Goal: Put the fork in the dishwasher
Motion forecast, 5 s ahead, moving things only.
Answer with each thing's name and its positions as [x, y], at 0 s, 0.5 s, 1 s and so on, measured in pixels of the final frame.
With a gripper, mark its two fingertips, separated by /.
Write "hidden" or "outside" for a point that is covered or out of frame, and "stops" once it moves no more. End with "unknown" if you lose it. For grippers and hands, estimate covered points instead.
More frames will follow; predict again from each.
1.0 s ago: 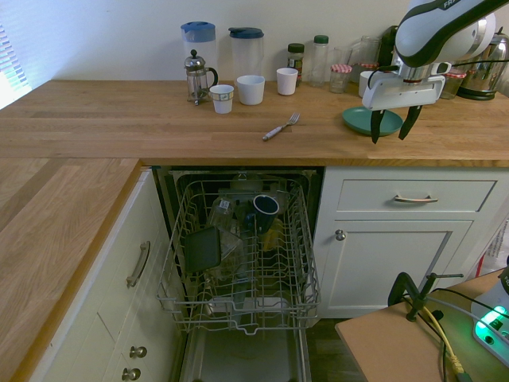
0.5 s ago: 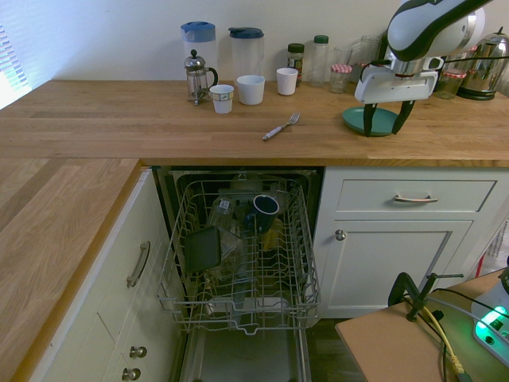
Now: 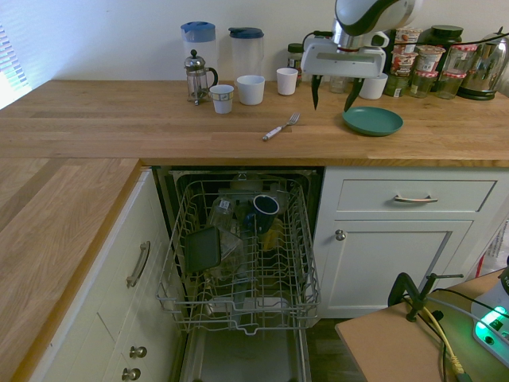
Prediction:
fork with white handle: [282, 127] [282, 127] [282, 127] [282, 127] [282, 127] [282, 127] [282, 127] [280, 127] [279, 127] [272, 127] [267, 137]
robot gripper: [315, 109]/[345, 111] [290, 104]/[318, 108] [281, 111]/[306, 118] [274, 120]/[295, 129] [273, 123]/[291, 131] [272, 124]/[290, 131] [272, 125]/[288, 131] [275, 126]/[285, 130] [277, 126]/[281, 129] [271, 126]/[275, 128] [265, 137]/[271, 138]

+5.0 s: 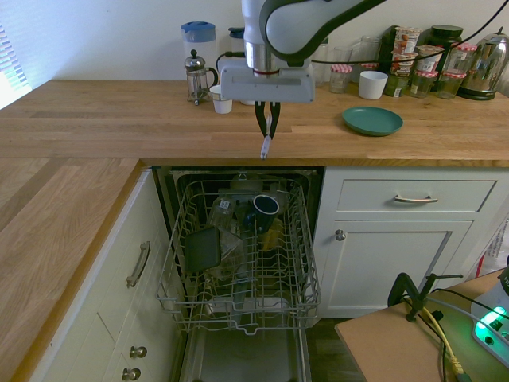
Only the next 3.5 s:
fork with white handle: [267, 137] [275, 189] [279, 218] [276, 240] [272, 260] [268, 273] [263, 279] [261, 278]
robot gripper: [265, 137]/[271, 138] [271, 189]/[279, 189] [275, 217]/[283, 217] [272, 239]/[280, 238] [268, 259]/[275, 259] [265, 266]/[277, 265] [260, 260]/[280, 257] [258, 253]/[282, 249]

